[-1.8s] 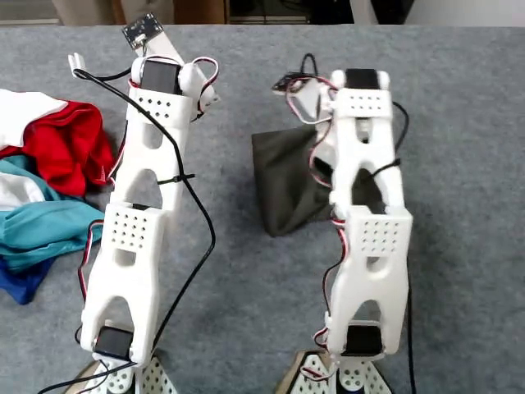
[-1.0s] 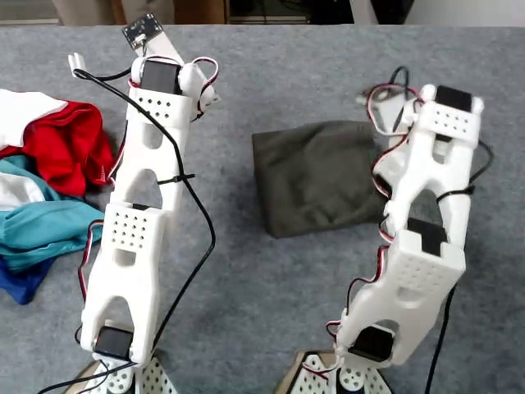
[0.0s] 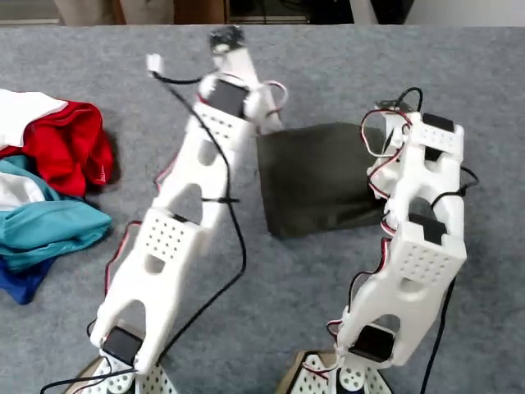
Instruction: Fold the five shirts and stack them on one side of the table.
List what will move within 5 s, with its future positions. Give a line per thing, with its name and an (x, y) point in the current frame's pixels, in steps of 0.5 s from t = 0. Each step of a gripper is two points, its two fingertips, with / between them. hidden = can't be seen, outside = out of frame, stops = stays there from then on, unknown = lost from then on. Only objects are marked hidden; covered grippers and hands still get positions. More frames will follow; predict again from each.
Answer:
dark olive green shirt: (326, 180) (326, 180) (326, 180) (326, 180) (326, 180) (326, 180) (321, 178) (340, 166) (367, 163) (345, 164) (305, 165)
left gripper: (249, 138)/(260, 135) (260, 154)/(270, 151) (253, 131)/(264, 129) (202, 105)/(213, 104) (139, 112)/(149, 110) (125, 115)/(135, 113) (123, 115)/(134, 113) (96, 116)/(107, 112) (96, 116)/(107, 112) (95, 116)/(106, 112) (68, 120)/(78, 116)
right gripper: (394, 191)/(384, 196) (403, 176)/(392, 180) (416, 183)/(405, 186) (409, 206)/(396, 208) (388, 195)/(364, 189) (380, 198)/(357, 197) (371, 190)/(362, 190) (407, 149)/(398, 148) (453, 154)/(445, 150) (359, 121)/(350, 122) (270, 127)/(261, 132)

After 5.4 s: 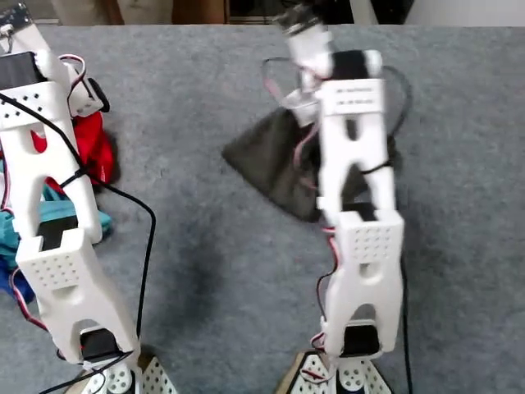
dark olive green shirt: (313, 163) (327, 158) (331, 154) (331, 154) (331, 154) (331, 154) (342, 155) (372, 156) (401, 158) (420, 159) (421, 159)
left gripper: (60, 122)/(71, 117) (72, 120)/(82, 116) (75, 119)/(85, 115) (75, 119)/(85, 115) (75, 119)/(85, 115) (75, 119)/(85, 115) (75, 119)/(85, 115) (75, 119)/(85, 115) (75, 119)/(85, 115) (85, 117)/(96, 114) (139, 139)/(149, 138)
right gripper: (315, 116)/(306, 119) (367, 112)/(358, 116) (392, 113)/(378, 119) (393, 137)/(373, 141) (408, 123)/(388, 125) (386, 147)/(372, 148) (388, 162)/(377, 162) (424, 163)/(413, 162) (460, 164)/(450, 161) (492, 156)/(479, 153) (462, 138)/(446, 137)

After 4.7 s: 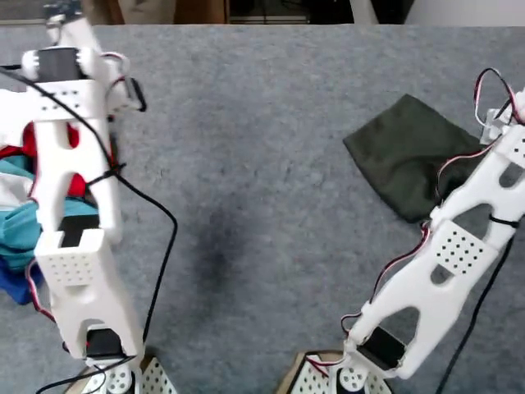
left gripper: (95, 116)/(106, 112) (168, 154)/(178, 154) (155, 151)/(165, 150) (152, 150)/(162, 149) (152, 150)/(162, 149) (152, 150)/(162, 149) (130, 143)/(140, 142) (124, 140)/(134, 138) stops
right gripper: (502, 148)/(486, 144) (436, 131)/(418, 131) (390, 131)/(374, 135) (424, 147)/(409, 151) (443, 178)/(430, 179) (439, 186)/(429, 187) (437, 186)/(427, 187) (481, 155)/(470, 155) (497, 168)/(488, 167) (489, 172)/(480, 171) (488, 164)/(479, 164)

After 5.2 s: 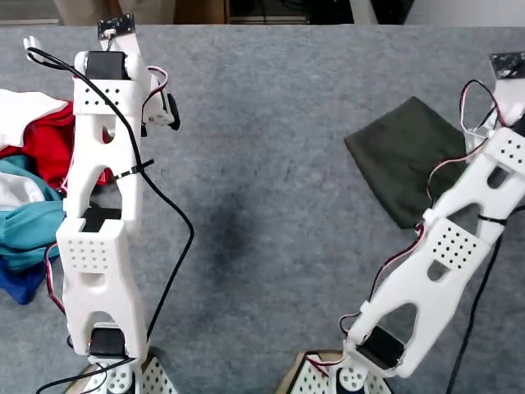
white shirt: (16, 144) (16, 144) (16, 144) (16, 144) (16, 142) (17, 140) (18, 136) (31, 136) (77, 154) (96, 188) (134, 225)
left gripper: (126, 140)/(136, 138) (121, 140)/(131, 139) (81, 117)/(92, 113) outside outside (0, 157)/(8, 146) (0, 124)/(9, 116) (23, 106)/(34, 101) (115, 154)/(129, 151) (125, 211)/(143, 216) (173, 226)/(205, 244)
right gripper: (489, 158)/(480, 158) (472, 178)/(463, 179) (500, 131)/(489, 132) (452, 137)/(442, 140) (418, 152)/(408, 156) (395, 168)/(384, 172) (399, 175)/(388, 180) (400, 186)/(389, 191) (392, 208)/(381, 214) (382, 211)/(370, 217) (338, 181)/(320, 190)

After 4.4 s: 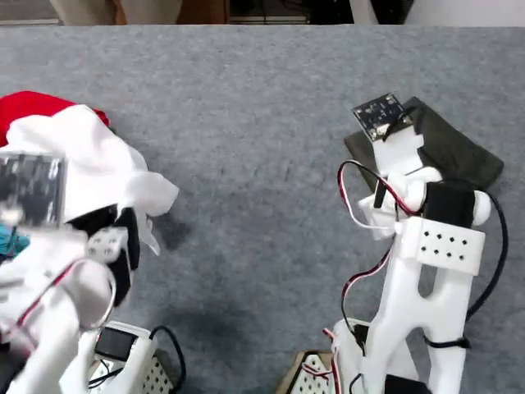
white shirt: (89, 181) (126, 218) (164, 254) (170, 249) (176, 243) (190, 238) (233, 241) (246, 243) (246, 239) (236, 238) (200, 240)
teal shirt: (43, 215) (42, 215) (41, 215) (41, 215) (41, 215) (41, 215) (41, 215) (41, 215) (41, 215) (34, 217) (11, 219)
left gripper: (115, 208)/(130, 210) (164, 223)/(193, 238) (212, 239)/(255, 267) (144, 249)/(185, 262) (75, 260)/(114, 257) (25, 264)/(62, 251) (49, 241)/(85, 231) (66, 212)/(99, 203) (80, 207)/(108, 197) (63, 214)/(71, 210) (3, 209)/(11, 203)
right gripper: (391, 217)/(381, 222) (347, 187)/(330, 195) (303, 158)/(279, 168) (290, 173)/(272, 182) (277, 189)/(264, 196) (285, 204)/(277, 210) (364, 217)/(356, 224) (374, 220)/(366, 226) (371, 190)/(361, 198) (367, 184)/(354, 199) (365, 186)/(351, 207)

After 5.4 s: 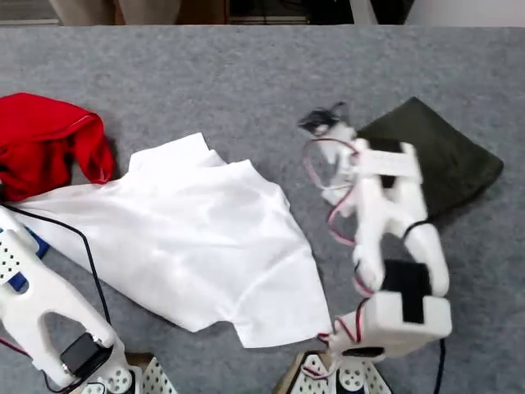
white shirt: (192, 239) (191, 239) (200, 236) (220, 232) (236, 237) (246, 242) (256, 251) (267, 261) (246, 273) (235, 271) (230, 266)
left gripper: (0, 209)/(5, 203) outside outside outside (49, 164)/(77, 144) (110, 159)/(144, 147) (124, 192)/(149, 187) (124, 234)/(134, 236) (98, 240)/(107, 240) (84, 215)/(94, 214) (75, 214)/(84, 211)
right gripper: (345, 187)/(331, 208) (264, 186)/(253, 203) (264, 184)/(256, 194) (314, 194)/(306, 202) (351, 226)/(344, 235) (366, 253)/(359, 262) (379, 262)/(373, 272) (394, 268)/(389, 278) (373, 300)/(367, 310) (374, 297)/(364, 311) (374, 232)/(351, 251)

